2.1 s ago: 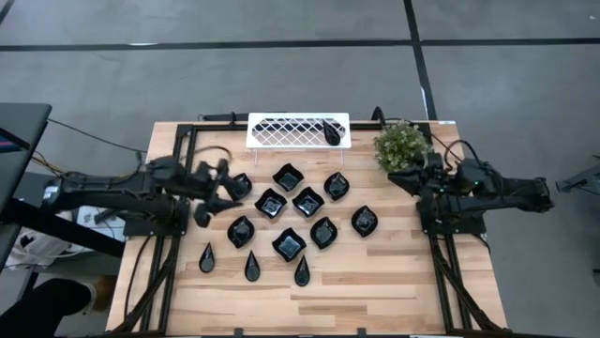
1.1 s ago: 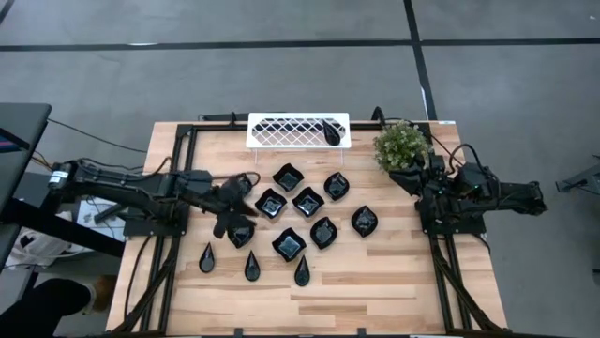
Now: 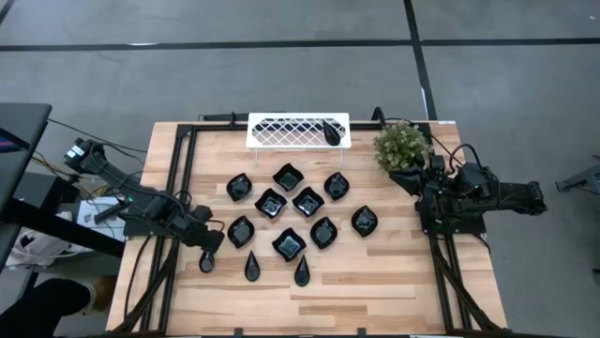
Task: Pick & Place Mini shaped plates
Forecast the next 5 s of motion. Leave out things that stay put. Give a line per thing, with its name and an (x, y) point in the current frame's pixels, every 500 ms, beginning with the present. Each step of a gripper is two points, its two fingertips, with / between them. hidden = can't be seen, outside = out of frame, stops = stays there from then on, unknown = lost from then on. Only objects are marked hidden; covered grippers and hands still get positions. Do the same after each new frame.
black teardrop dish: (207, 259) (207, 259) (207, 259) (207, 259) (207, 259) (207, 259) (207, 260) (208, 260) (210, 260) (212, 263) (228, 245)
robot's left gripper: (207, 244)/(216, 248) (198, 249)/(208, 254) (202, 247)/(211, 252) (199, 250)/(208, 254) (199, 249)/(209, 254) (201, 251)/(206, 253) (204, 253)/(208, 255) (205, 253)/(207, 254) (206, 255)/(206, 255) (209, 257)/(209, 257) (227, 244)/(227, 244)

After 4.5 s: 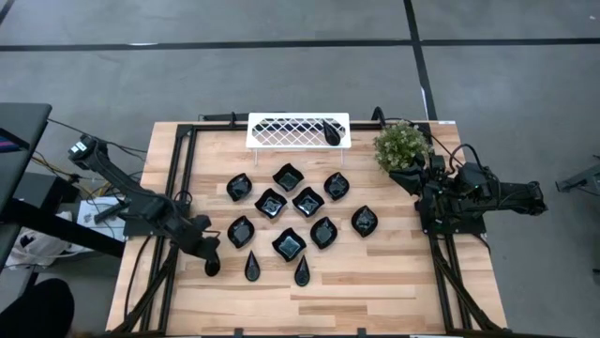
black teardrop dish: (212, 263) (228, 245) (246, 223) (267, 194) (278, 171) (277, 166) stops
robot's left gripper: (209, 257)/(209, 257) (227, 244)/(227, 244) (253, 213)/(253, 213) (271, 185)/(271, 185) (272, 167)/(272, 167) (271, 163)/(271, 163) stops
robot's right gripper: (390, 174)/(389, 172) (390, 175)/(389, 173) (373, 182)/(372, 180) (347, 186)/(347, 183) (318, 186)/(318, 183) (297, 176)/(298, 171) (282, 170)/(284, 161) (279, 161)/(281, 153) (277, 162)/(279, 154) (274, 163)/(275, 154) (275, 158)/(277, 150)

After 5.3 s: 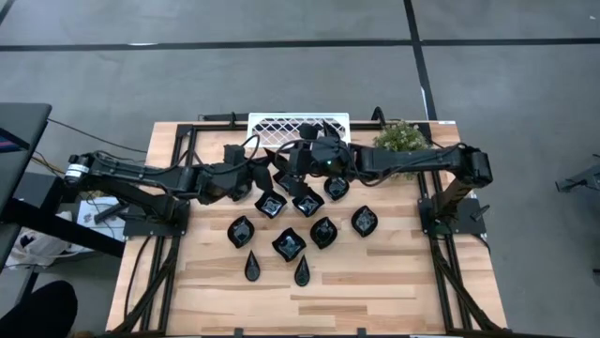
black teardrop dish: (277, 161) (277, 161) (277, 161) (277, 161) (277, 161) (282, 155) (294, 141) (311, 126) (324, 121) (329, 123) (329, 126)
robot's left gripper: (271, 158)/(271, 159) (271, 158)/(271, 158) (271, 158)/(272, 158) (272, 158)/(273, 159) (270, 157)/(273, 159) (269, 159)/(276, 163) (269, 161)/(277, 166) (269, 161)/(277, 167) (262, 170)/(269, 175) (243, 167)/(248, 173) (243, 168)/(248, 174)
robot's right gripper: (275, 159)/(277, 152) (276, 154)/(277, 152) (277, 153)/(277, 152) (278, 152)/(278, 152) (279, 152)/(279, 152) (283, 147)/(283, 147) (293, 132)/(293, 132) (311, 115)/(311, 115) (324, 112)/(324, 112) (331, 113)/(331, 113) (329, 116)/(329, 116)

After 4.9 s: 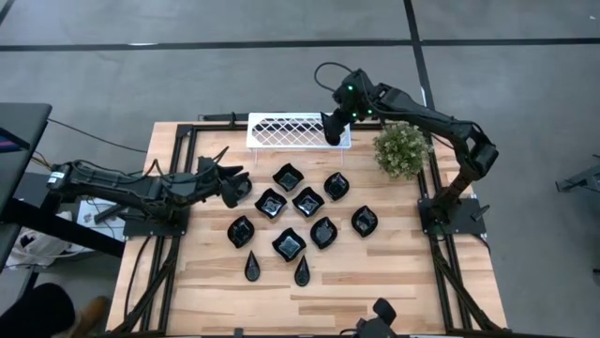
robot's right gripper: (329, 116)/(329, 116) (330, 121)/(330, 121) (331, 120)/(331, 120) (331, 120)/(331, 120) (330, 121)/(330, 121) (330, 121)/(330, 121) (330, 121)/(331, 120) (329, 122)/(331, 120) (330, 121)/(332, 119) (333, 115)/(335, 112) (340, 122)/(342, 119)

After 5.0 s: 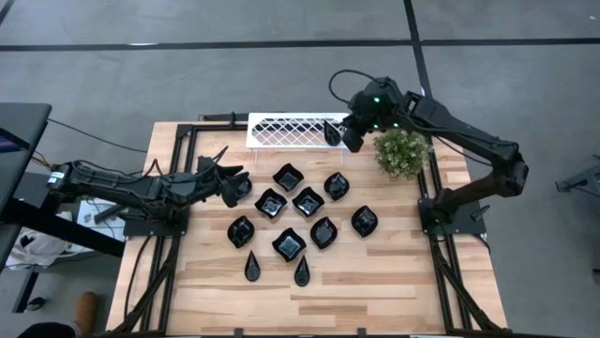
robot's left gripper: (243, 168)/(248, 174) (243, 167)/(248, 173) (246, 170)/(250, 176) (250, 186)/(252, 193) (265, 199)/(268, 208) (267, 240)/(272, 244) (247, 261)/(255, 262) (247, 257)/(255, 258) (255, 253)/(263, 251) (251, 267)/(260, 266) (241, 264)/(251, 262)
robot's right gripper: (340, 122)/(342, 119) (352, 133)/(354, 130) (364, 161)/(365, 159) (368, 169)/(369, 166) (370, 174)/(371, 172) (377, 178)/(376, 175) (379, 181)/(378, 179) stops

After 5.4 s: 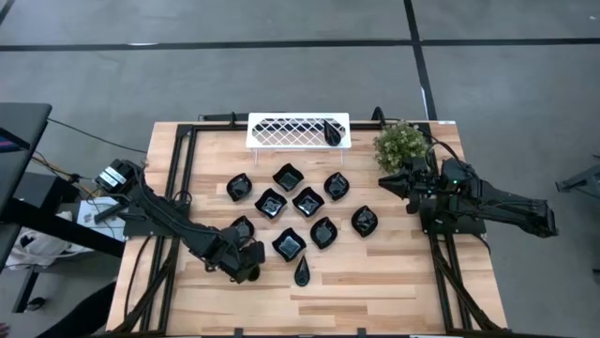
black teardrop dish: (252, 268) (252, 268) (252, 268) (252, 268) (252, 268) (253, 267) (256, 266) (263, 252) (280, 221) (291, 198) (292, 189)
robot's left gripper: (242, 261)/(251, 259) (242, 255)/(251, 254) (241, 258)/(251, 257) (244, 258)/(254, 258) (244, 259)/(252, 258) (246, 259)/(249, 259) (249, 260)/(249, 260) (256, 249)/(256, 249) (275, 213)/(275, 213) (286, 191)/(286, 191) (285, 183)/(285, 183)
robot's right gripper: (378, 183)/(378, 181) (378, 183)/(378, 181) (378, 183)/(378, 181) (378, 183)/(378, 181) (378, 183)/(378, 181) (378, 183)/(378, 181) (378, 183)/(378, 181) (378, 183)/(378, 181) (377, 185)/(377, 183) (363, 197)/(362, 194) (335, 191)/(335, 188)

